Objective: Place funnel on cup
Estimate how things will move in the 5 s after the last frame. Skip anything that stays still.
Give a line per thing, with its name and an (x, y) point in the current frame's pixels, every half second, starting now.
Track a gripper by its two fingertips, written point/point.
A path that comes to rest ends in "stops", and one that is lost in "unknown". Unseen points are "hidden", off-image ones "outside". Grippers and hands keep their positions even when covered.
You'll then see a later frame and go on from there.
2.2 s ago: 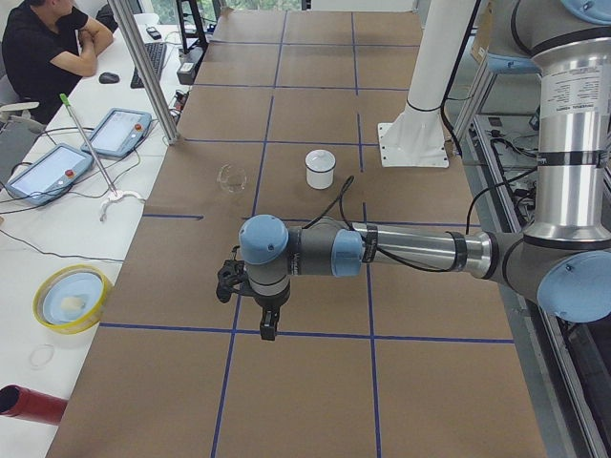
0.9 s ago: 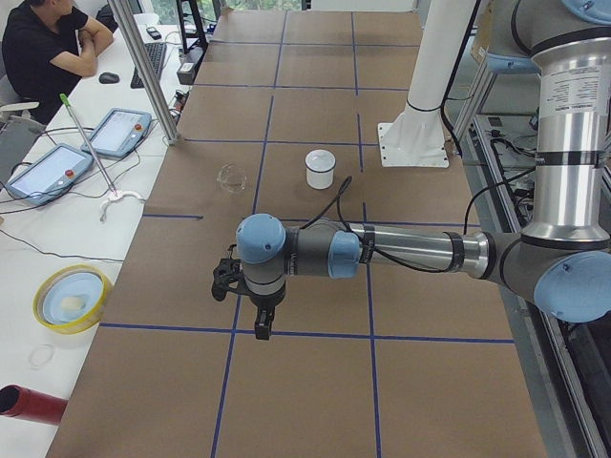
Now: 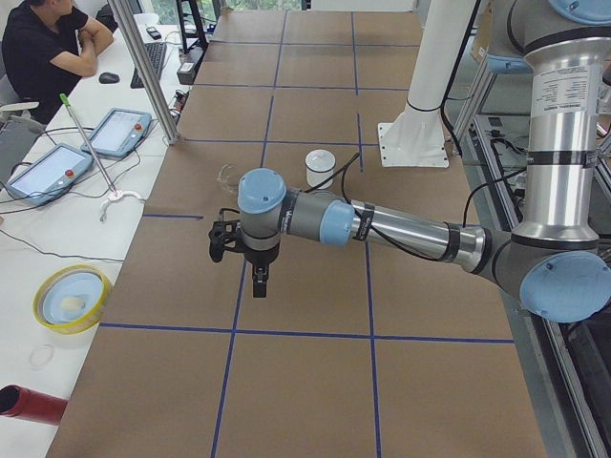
robot's left gripper: (260, 294)/(262, 261) (273, 236)/(270, 208) (293, 185)/(283, 162) (303, 164)/(291, 147) (315, 160)/(302, 145) (323, 162)/(311, 148) (326, 162)/(314, 149) (328, 161)/(317, 151) (325, 158)/(319, 152) (323, 150)/(318, 145) (321, 145)/(316, 139)

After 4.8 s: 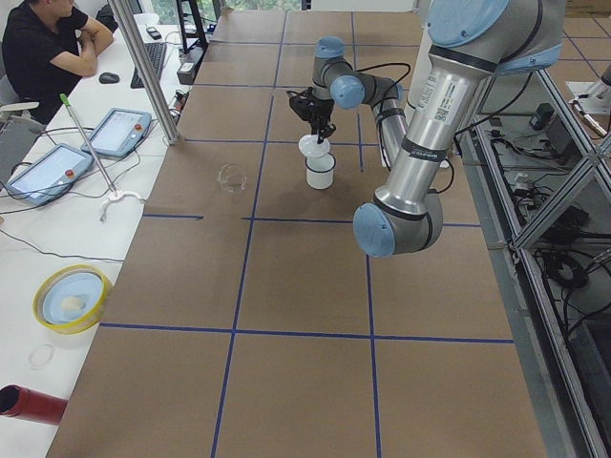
white round lid: (314, 146) (323, 166) (332, 187) (337, 200) stops
robot's left gripper: (320, 144)/(315, 138) (325, 161)/(320, 154) (339, 192)/(334, 185) (342, 199)/(337, 193) (342, 201)/(337, 194) (340, 196)/(327, 179) (322, 189)/(309, 171) (286, 174)/(272, 155) (262, 173)/(247, 153) (244, 176)/(228, 156) (233, 178)/(218, 160)

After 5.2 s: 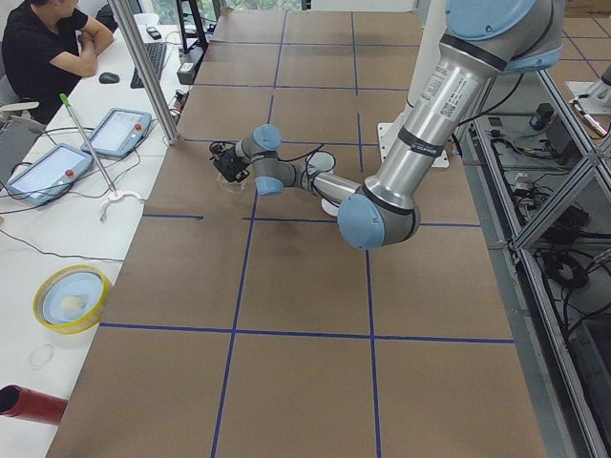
clear glass funnel: (232, 178) (232, 178) (232, 179) (230, 179) (228, 171) (229, 154) (260, 146) (287, 142) (309, 140) (320, 148) (322, 153)
robot's left gripper: (229, 179)/(213, 161) (226, 178)/(212, 161) (225, 176)/(214, 164) (223, 174)/(216, 166) (215, 160)/(214, 159) (219, 143)/(218, 142) (247, 137)/(246, 137) (272, 135)/(272, 134) (297, 136)/(296, 136) (310, 144)/(309, 144) (308, 150)/(307, 149)

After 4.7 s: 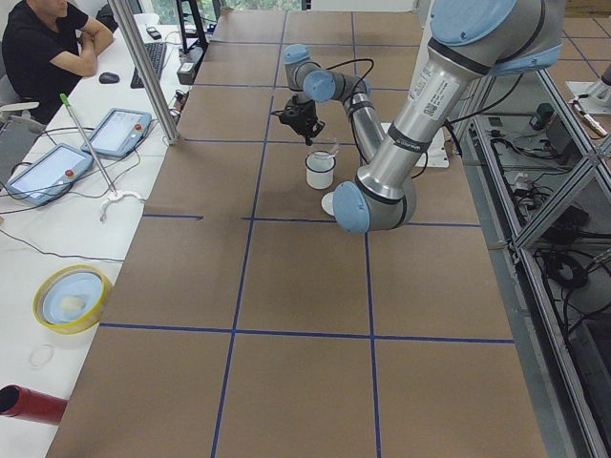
robot's left gripper: (310, 146)/(309, 146) (307, 151)/(306, 151) (307, 153)/(306, 153) (308, 154)/(307, 154) (309, 156)/(308, 156) (313, 157)/(303, 154) (297, 160)/(281, 148) (263, 195)/(254, 176) (251, 275)/(252, 247) (252, 365)/(258, 328) (254, 371)/(259, 331)

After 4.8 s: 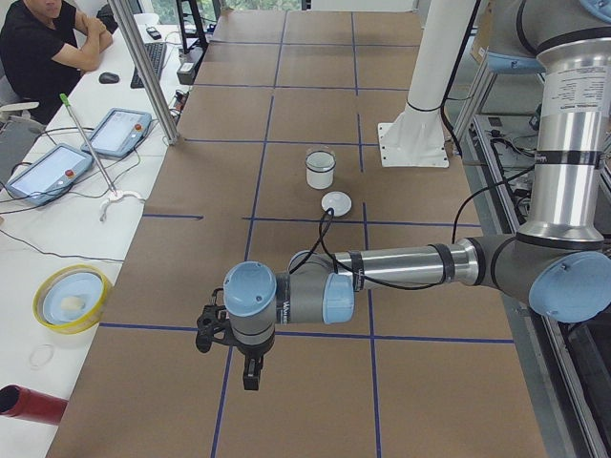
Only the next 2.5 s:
robot's left gripper: (255, 379)/(261, 340) (256, 359)/(258, 320) (257, 349)/(258, 311) (257, 347)/(258, 309) (255, 344)/(258, 306) (251, 330)/(258, 295)

